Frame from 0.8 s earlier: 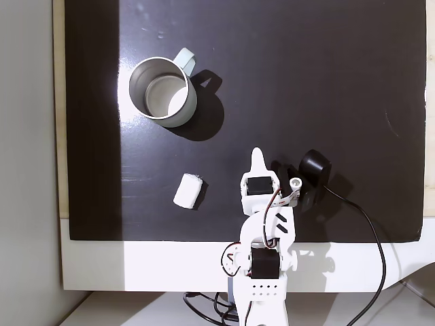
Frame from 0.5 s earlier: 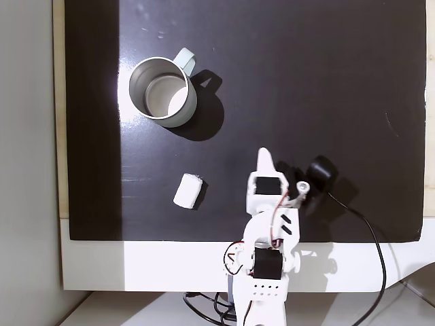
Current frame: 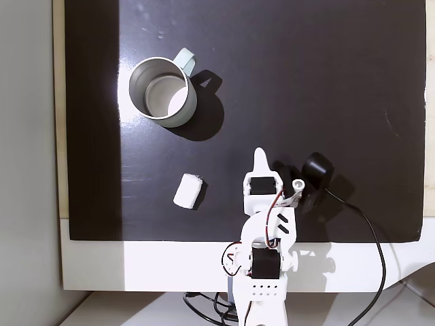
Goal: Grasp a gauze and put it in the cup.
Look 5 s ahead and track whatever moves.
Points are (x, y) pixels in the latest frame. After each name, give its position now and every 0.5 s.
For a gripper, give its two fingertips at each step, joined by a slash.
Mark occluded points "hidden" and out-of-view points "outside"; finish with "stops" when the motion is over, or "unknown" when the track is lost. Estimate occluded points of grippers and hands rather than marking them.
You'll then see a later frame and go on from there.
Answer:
gripper: (264, 150)/(264, 150) (258, 160)/(258, 160) (227, 173)/(220, 166) (219, 196)/(192, 182) (216, 188)/(191, 175) (205, 192)/(181, 182) (202, 196)/(183, 188) (205, 196)/(201, 194) (191, 188)/(185, 185) (205, 154)/(200, 150) (192, 92)/(188, 87)

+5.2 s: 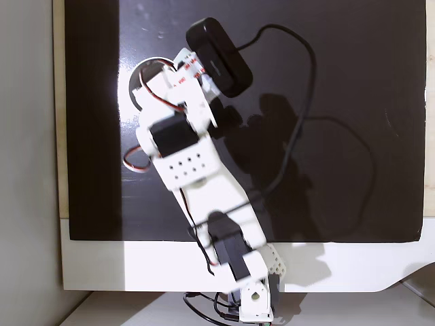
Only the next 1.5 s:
gripper: (171, 86)/(167, 81) (149, 92)/(145, 87) (152, 93)/(144, 83) (157, 90)/(131, 58)

